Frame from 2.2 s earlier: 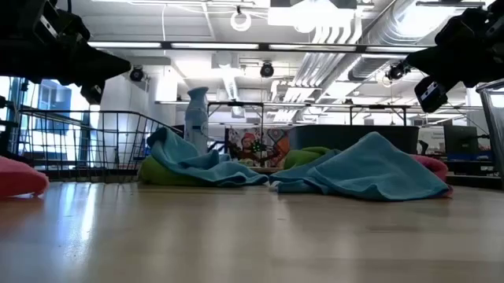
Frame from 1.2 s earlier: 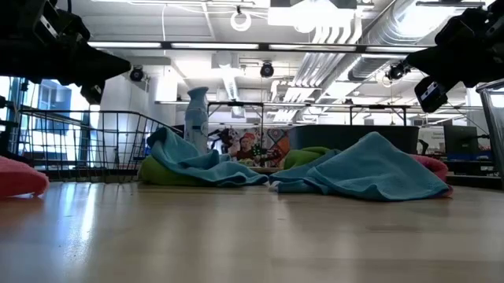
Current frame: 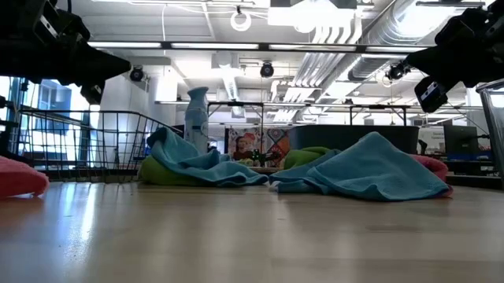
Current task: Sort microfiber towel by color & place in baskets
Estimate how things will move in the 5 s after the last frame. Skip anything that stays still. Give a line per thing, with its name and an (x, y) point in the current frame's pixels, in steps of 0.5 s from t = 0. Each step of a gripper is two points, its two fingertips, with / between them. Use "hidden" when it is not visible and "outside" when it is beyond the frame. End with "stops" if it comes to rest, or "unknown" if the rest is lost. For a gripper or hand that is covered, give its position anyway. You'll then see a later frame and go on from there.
robot's right gripper: (400, 77)/(400, 77) (400, 77)/(400, 77) (400, 77)/(400, 77) (400, 77)/(400, 77) (400, 77)/(400, 77) (382, 72)/(382, 72) (400, 19)/(400, 19) outside outside (356, 32)/(365, 43) (386, 64)/(394, 78)

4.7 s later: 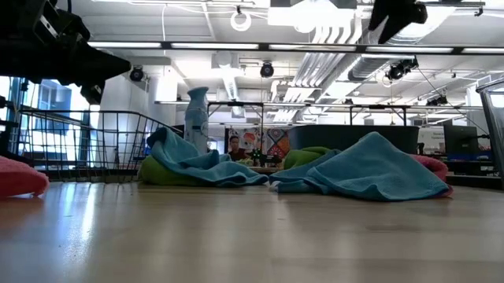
blue microfiber towel with tag: (368, 172) (368, 172) (368, 172) (369, 172) (369, 164) (358, 137) (315, 63) (292, 22) (295, 24) (295, 23) (272, 20)
robot's left gripper: (132, 67)/(132, 67) (132, 67)/(132, 67) (132, 67)/(132, 67) (132, 67)/(132, 67) (132, 67)/(132, 67) (132, 67)/(132, 67) (132, 67)/(132, 67) (129, 23)/(129, 23) outside outside outside
robot's right gripper: (367, 47)/(376, 58) (377, 91)/(386, 103) (365, 140)/(378, 143) (359, 156)/(372, 157) (366, 157)/(367, 157) (352, 98)/(352, 98) outside outside outside outside outside

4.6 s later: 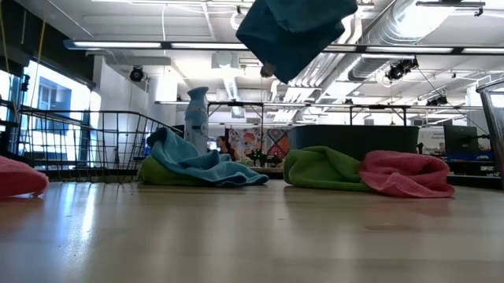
blue microfiber towel with tag: (295, 23) (266, 19) (257, 20) (261, 23) (265, 26) (255, 20) (206, 36) (144, 25) (113, 54) (106, 102) (108, 143)
robot's left gripper: outside outside outside outside outside outside outside outside (128, 30)/(128, 30) (128, 95)/(128, 95) (129, 142)/(129, 142)

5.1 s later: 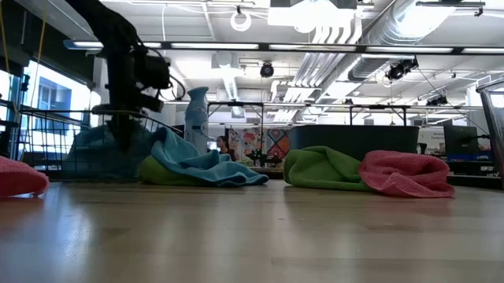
blue microfiber towel: (199, 163) (199, 163) (199, 163) (199, 163) (199, 163) (199, 163) (199, 163) (201, 164) (215, 145) (218, 85) (224, 14)
robot's left gripper: (127, 149)/(127, 149) (123, 159)/(120, 160) (129, 130)/(127, 130) (154, 94)/(160, 88) (191, 35)/(200, 20) (209, 106)/(219, 102) (204, 157)/(212, 161) (208, 174)/(210, 174) (223, 117)/(223, 117) (222, 47)/(222, 47) outside

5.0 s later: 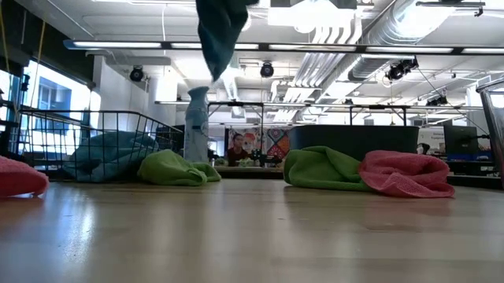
blue microfiber towel: (224, 14) (232, 12) (243, 12) (258, 21) (259, 20) (261, 19) (262, 18) (276, 16) (329, 9) (345, 7) (303, 4)
robot's left gripper: outside outside outside outside outside outside outside outside (205, 1)/outside outside outside
robot's right gripper: outside outside outside outside outside/(257, 2) outside outside outside outside outside outside

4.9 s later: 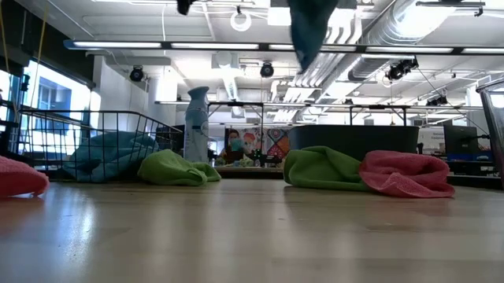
blue microfiber towel: (312, 5) (266, 2) (264, 4) (261, 6) (245, 8) (209, 10) (163, 24) (139, 56) (118, 118) (116, 131) (113, 144)
robot's left gripper: outside outside outside outside outside outside outside (149, 41)/(149, 41) (142, 108)/(142, 108) (132, 148)/(132, 148) (130, 153)/(129, 154)
robot's right gripper: outside outside outside outside outside outside outside outside/(325, 3) stops

